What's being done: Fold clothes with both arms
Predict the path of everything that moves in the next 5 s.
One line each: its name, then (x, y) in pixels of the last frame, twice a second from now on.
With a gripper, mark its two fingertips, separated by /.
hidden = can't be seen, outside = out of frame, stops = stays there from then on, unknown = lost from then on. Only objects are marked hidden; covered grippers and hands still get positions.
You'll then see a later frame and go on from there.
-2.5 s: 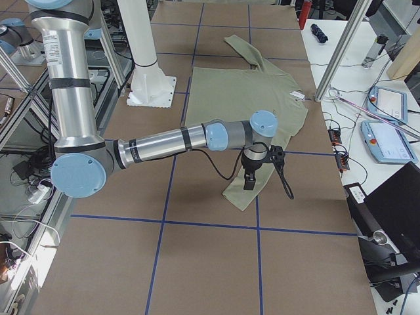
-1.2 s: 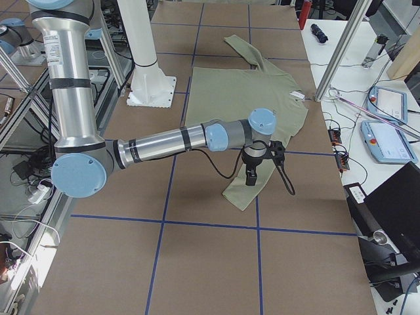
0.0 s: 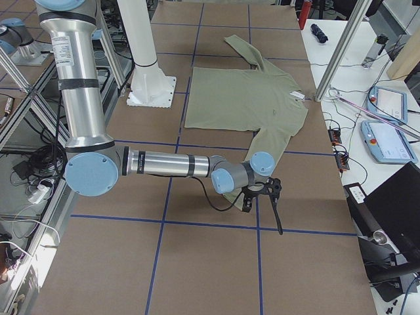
olive green long-sleeved shirt: (249, 108) (249, 108) (249, 108) (249, 108) (249, 108) (249, 108) (248, 106) (247, 102) (246, 98) stops
robot's right gripper: (247, 192)/(245, 209) (246, 199)/(242, 213) (245, 200)/(241, 214) (244, 200)/(240, 213) (243, 203)/(240, 212) (242, 203)/(241, 203) (242, 176)/(242, 176) (248, 115)/(247, 116) (256, 64)/(256, 65) (254, 51)/(252, 55) (255, 41)/(250, 53)

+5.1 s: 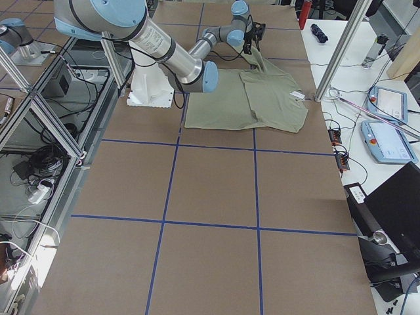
robot's left gripper: outside/(237, 2) (242, 16)/(240, 20) (239, 25)/(238, 29) (235, 32)/(234, 35) (234, 35)/(232, 38) (233, 37)/(233, 38) (235, 36)/(235, 36) (244, 37)/(244, 37) (251, 62)/(251, 62) (257, 95)/(257, 95) (258, 103)/(260, 104)
robot's right gripper: (255, 42)/(250, 55) (256, 67)/(250, 81) (254, 93)/(248, 109) (253, 104)/(248, 120) (253, 104)/(248, 120) (253, 103)/(248, 119) (253, 104)/(248, 120) (256, 117)/(252, 135) (256, 132)/(254, 150) stops

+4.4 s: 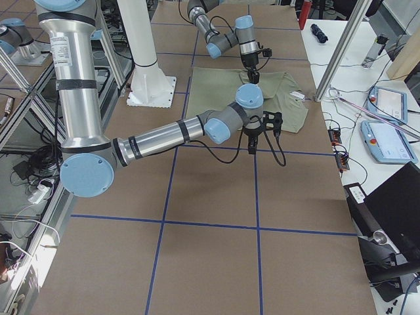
robot's left gripper: (257, 92)/(257, 92) (258, 103)/(260, 104) (252, 95)/(256, 97) (239, 75)/(241, 76) (230, 60)/(231, 62) stops
robot's right gripper: (256, 133)/(254, 152) (257, 132)/(255, 151) (254, 127)/(252, 146) (235, 112)/(230, 127) (202, 104)/(195, 117) (185, 112)/(176, 122) (183, 119)/(174, 128) (188, 122)/(180, 130) (190, 122)/(182, 129) (189, 125)/(185, 129) (187, 127)/(187, 127)

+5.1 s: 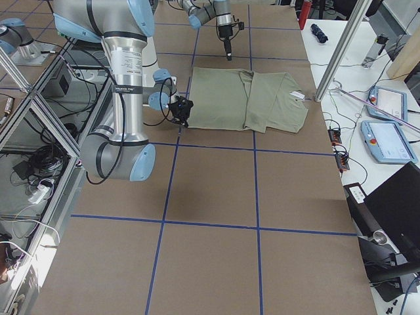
robot's left gripper: (229, 60)/(230, 61) (222, 60)/(224, 63) (203, 65)/(207, 70) (196, 65)/(199, 71) (194, 64)/(197, 71) (192, 65)/(195, 71) (192, 65)/(194, 72) (192, 66)/(195, 72) (193, 67)/(195, 72) stops

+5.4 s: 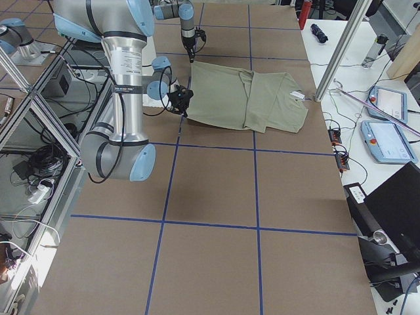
olive green long-sleeved shirt: (244, 98) (233, 95) (235, 97) (243, 97) (253, 98) (257, 97) stops
robot's left gripper: (192, 63)/(192, 63) (179, 55)/(179, 55) (185, 51)/(185, 51) (216, 49)/(217, 49) (249, 52)/(249, 52) (266, 60)/(266, 60) (270, 63)/(270, 63) (270, 64)/(270, 64) (267, 61)/(270, 64) stops
robot's right gripper: (186, 117)/(186, 117) (174, 106)/(173, 106) (183, 100)/(183, 101) (217, 100)/(217, 101) (254, 113)/(254, 113) (274, 122)/(274, 122) (276, 125)/(276, 125) (277, 126)/(276, 126) (271, 117)/(268, 123) (241, 114)/(234, 122) (230, 118)/(223, 125)

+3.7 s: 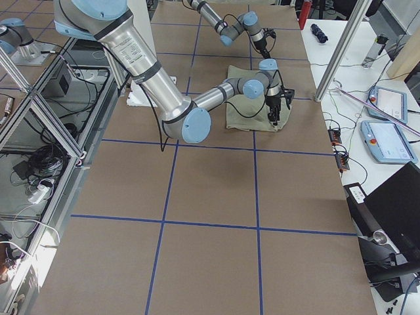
olive green long-sleeved shirt: (257, 99) (257, 99) (257, 99) (257, 99) (257, 99) (256, 99) (238, 104) (215, 111) (210, 112) (206, 112) (206, 112)
robot's left gripper: (268, 63)/(270, 64) (267, 61)/(269, 64) (265, 61)/(267, 64) (264, 61)/(266, 64) (264, 61)/(266, 64) (264, 61)/(266, 64) (261, 60)/(263, 62) (248, 56)/(250, 57) (235, 61)/(239, 62) (221, 73)/(226, 75) (217, 76)/(221, 79)
robot's right gripper: (277, 121)/(276, 125) (255, 115)/(251, 123) (233, 115)/(226, 123) (230, 121)/(223, 128) (228, 124)/(226, 126) (227, 122)/(227, 122) (204, 116)/(203, 116) (162, 108)/(162, 108) (161, 102)/(155, 108) (198, 98)/(187, 108) (208, 101)/(198, 111)

